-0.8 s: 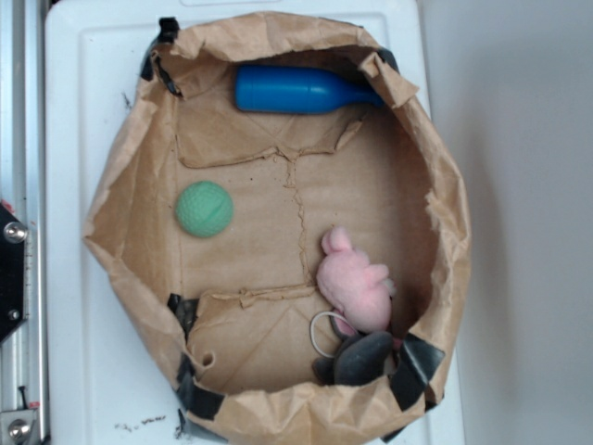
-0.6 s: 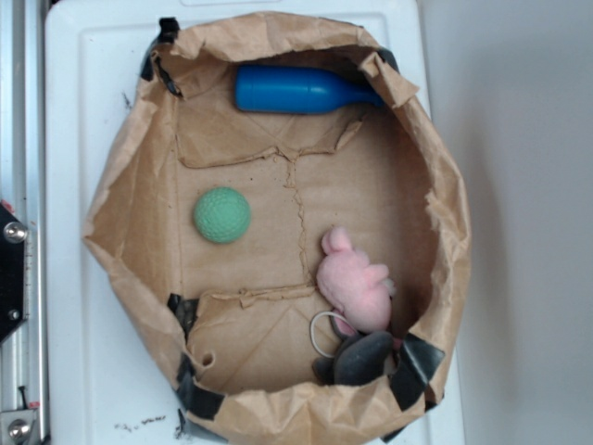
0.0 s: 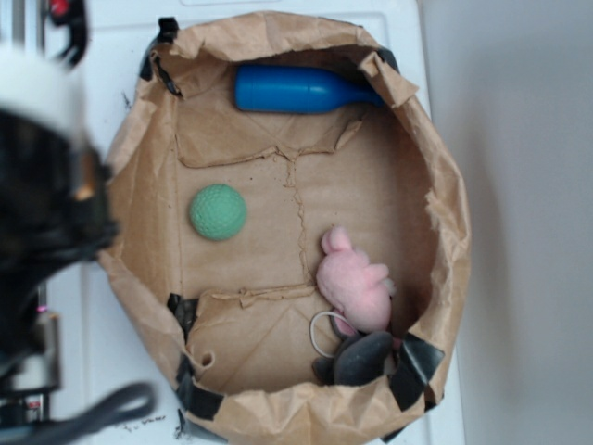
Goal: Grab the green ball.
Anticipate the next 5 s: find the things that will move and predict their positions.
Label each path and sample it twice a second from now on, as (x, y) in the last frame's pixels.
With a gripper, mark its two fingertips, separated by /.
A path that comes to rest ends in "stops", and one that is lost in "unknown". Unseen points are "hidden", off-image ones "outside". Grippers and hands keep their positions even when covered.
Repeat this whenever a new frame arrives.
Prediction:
black robot gripper: outside (195, 260)/(196, 156) (206, 261)/(208, 157) (210, 265)/(213, 165) (202, 271)/(211, 176) (236, 257)/(233, 170) (232, 259)/(227, 180) (214, 268)/(214, 197) (206, 268)/(208, 201) (202, 265)/(204, 203) (200, 263)/(202, 204)

